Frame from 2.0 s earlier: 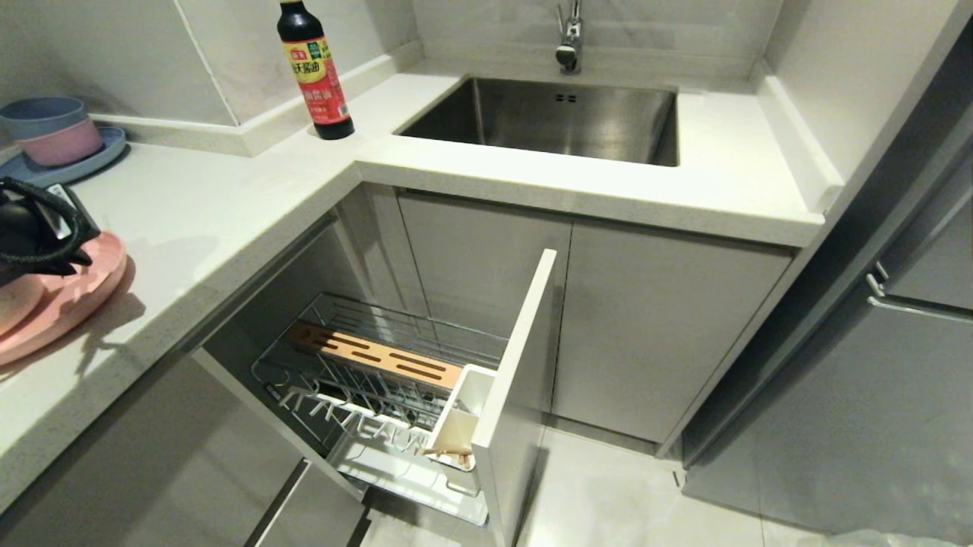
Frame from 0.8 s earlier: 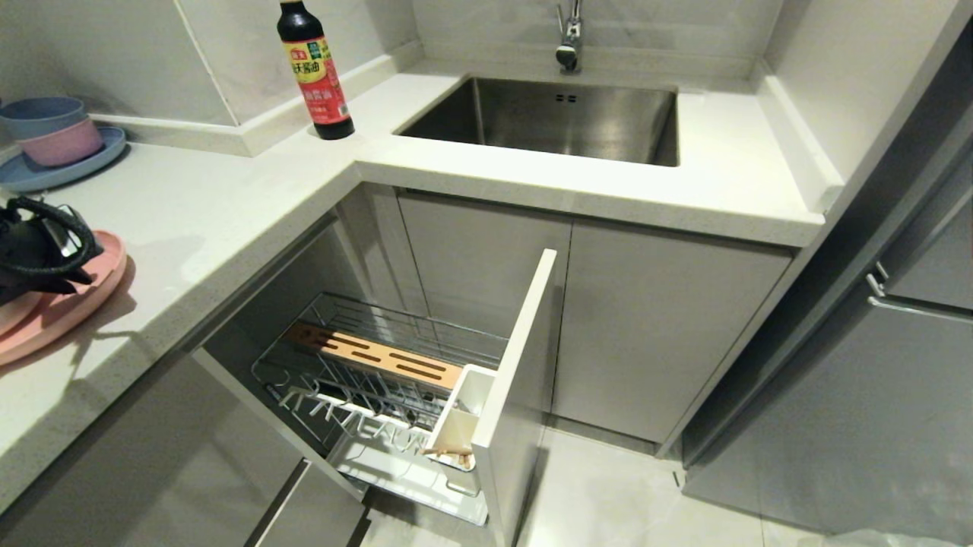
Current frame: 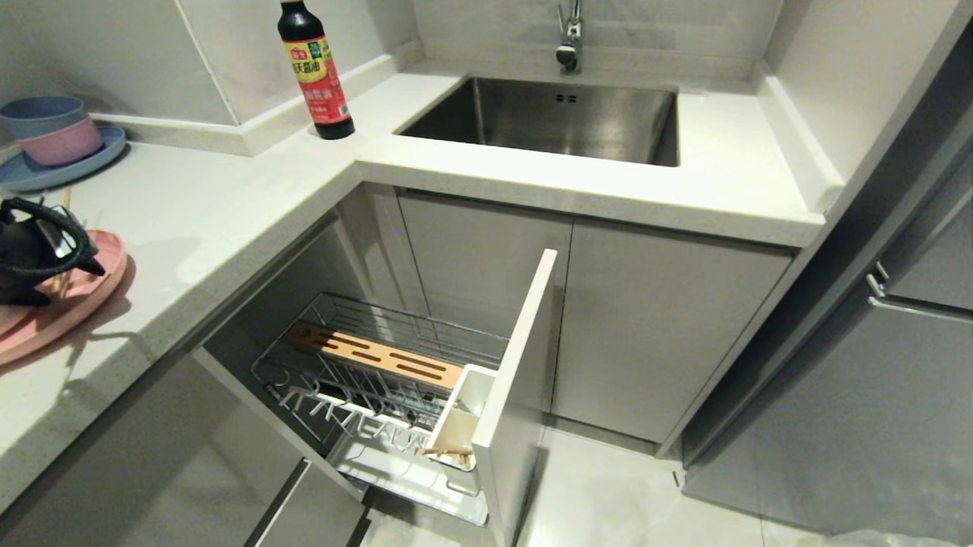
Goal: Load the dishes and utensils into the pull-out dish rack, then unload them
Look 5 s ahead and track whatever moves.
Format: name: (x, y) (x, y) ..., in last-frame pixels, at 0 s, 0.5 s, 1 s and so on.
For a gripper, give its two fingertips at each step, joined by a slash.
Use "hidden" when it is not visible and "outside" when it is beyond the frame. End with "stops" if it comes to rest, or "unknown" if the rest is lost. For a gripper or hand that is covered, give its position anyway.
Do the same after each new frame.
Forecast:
robot's left gripper: (41, 306)/(93, 282) (16, 307)/(105, 265) (15, 314)/(107, 270) (61, 288)/(63, 287) (159, 386)/(161, 385) (246, 497)/(248, 496) (307, 503)/(352, 488) (325, 510)/(398, 483) (338, 515)/(418, 487) (349, 513)/(430, 486) (361, 508)/(440, 481)

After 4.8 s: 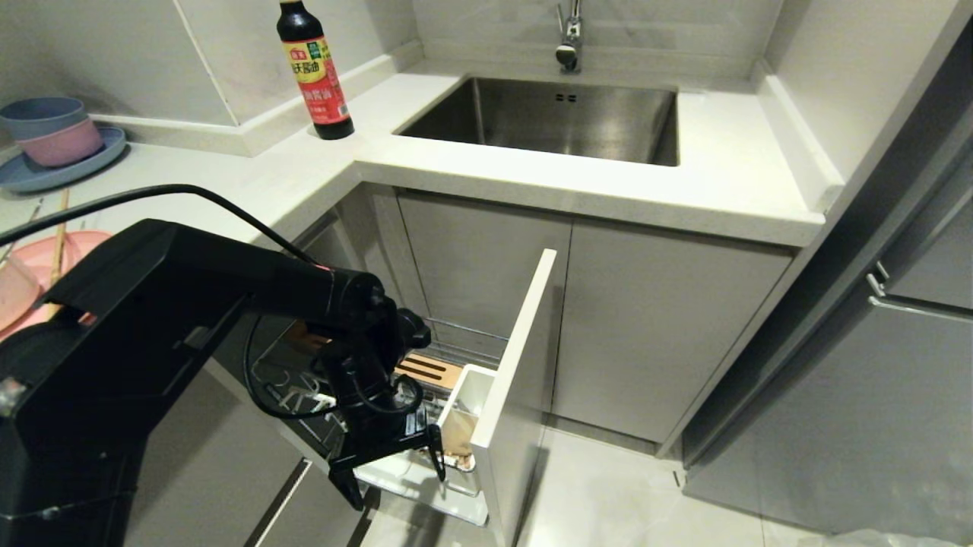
wooden chopstick: (448, 453) (448, 453) (448, 453) (448, 453) (445, 452) (436, 451) (428, 449) (409, 440) (383, 427) (339, 414) (184, 267)
robot's left gripper: (357, 509)/(437, 482) (363, 505)/(440, 479) (363, 503)/(441, 479) (371, 498)/(447, 474) (385, 494)/(438, 477) (409, 487)/(417, 485) (411, 487)/(417, 485) (405, 468)/(411, 465) (382, 462)/(389, 460) (338, 471)/(346, 466) (208, 399)/(217, 393)

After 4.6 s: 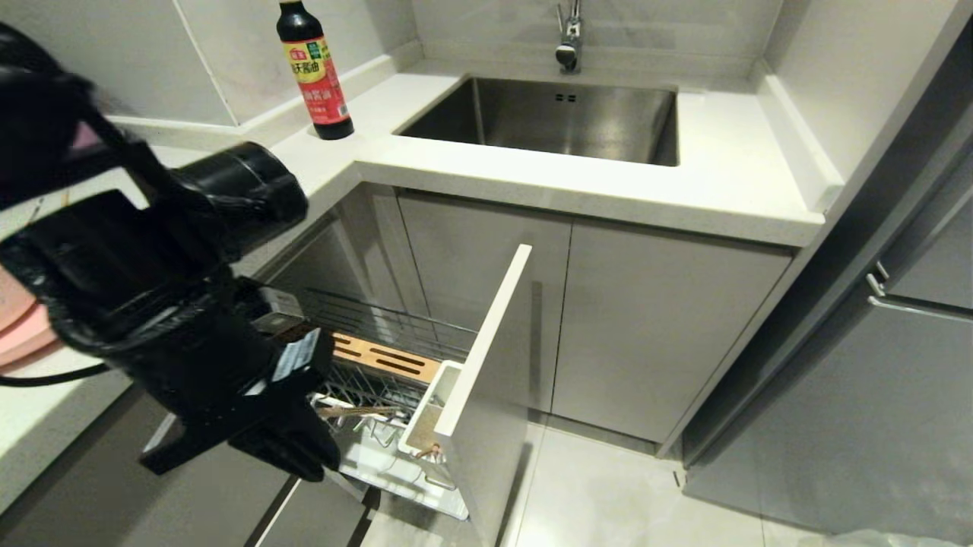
wooden chopstick: (316, 412) (151, 231) (38, 116) (36, 151) (45, 191) (42, 206) (42, 222) (44, 236) (46, 248) (54, 259) (53, 258)
robot's left gripper: (323, 471)/(331, 466) (161, 364)/(170, 358) outside (50, 231)/(60, 228) (77, 249)/(85, 246) (73, 262)/(81, 259) (67, 278)/(75, 275) (73, 290)/(81, 287) (68, 291)/(75, 288) (63, 297)/(85, 288) (35, 307)/(112, 275)

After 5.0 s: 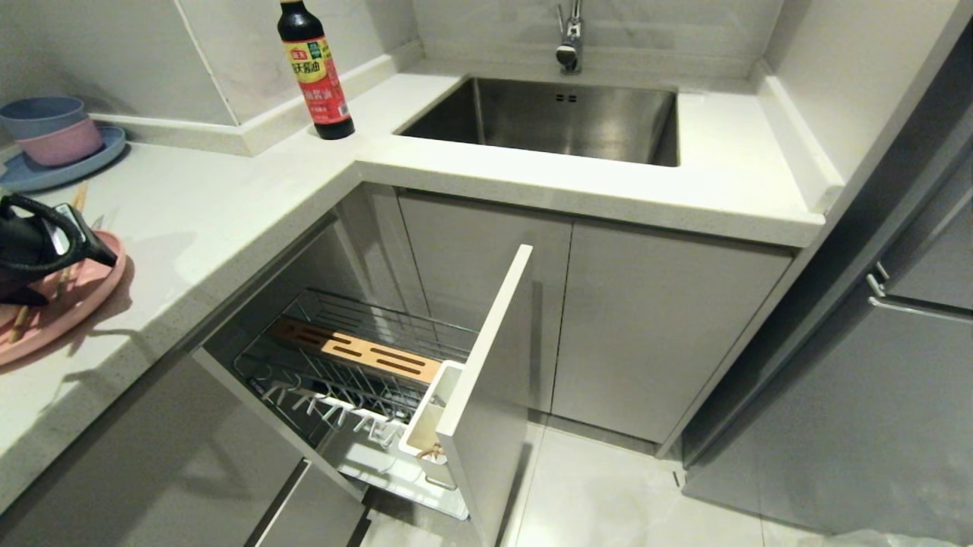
pull-out dish rack drawer: (401, 397) (401, 397) (401, 397) (401, 397) (401, 397) (401, 397) (401, 397) (401, 397) (401, 397) (383, 391) (354, 380)
robot's left gripper: (35, 307)/(112, 275) (12, 295)/(114, 254) outside/(93, 251) (63, 281)/(65, 280) (127, 236)/(129, 235) (294, 144)/(295, 142) (460, 306)/(461, 305) (520, 395)/(522, 395) (501, 393)/(502, 393) (460, 356)/(462, 356) (385, 314)/(386, 314)

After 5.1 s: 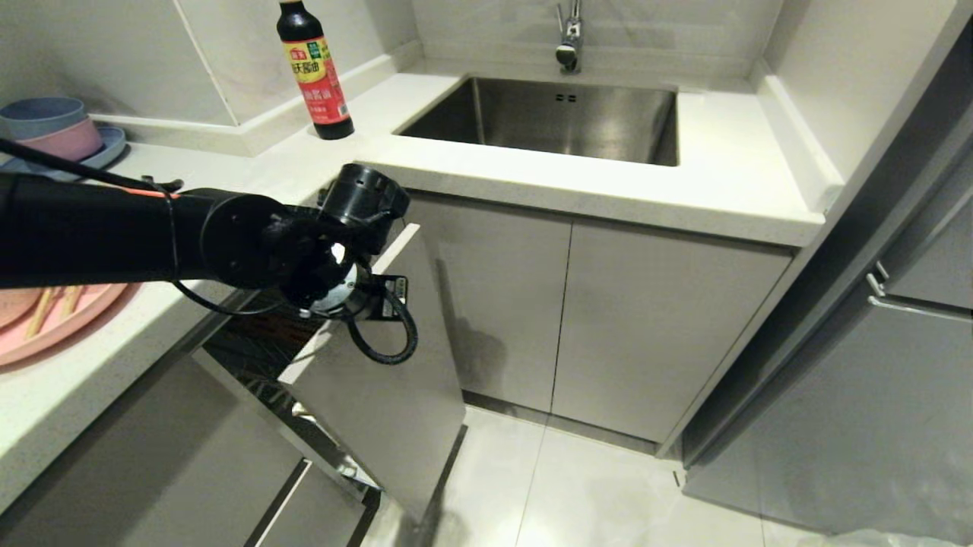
wooden chopstick: (85, 251) (85, 251) (85, 251) (85, 251) (85, 251) (85, 251) (85, 251) (87, 251) (112, 257) (156, 272) (194, 289)
wooden chopstick: (68, 260) (68, 260) (68, 260) (68, 260) (68, 260) (68, 260) (68, 260) (70, 260) (96, 265) (141, 278) (180, 293)
pull-out dish rack drawer: (347, 377) (318, 361) (311, 356) (310, 356) (310, 356) (310, 356) (310, 356) (311, 356) (321, 362) (336, 384) (348, 407)
robot's left gripper: (365, 311)/(366, 311) (354, 310)/(355, 310) (342, 280)/(344, 280) (141, 188)/(143, 188) outside outside outside stops

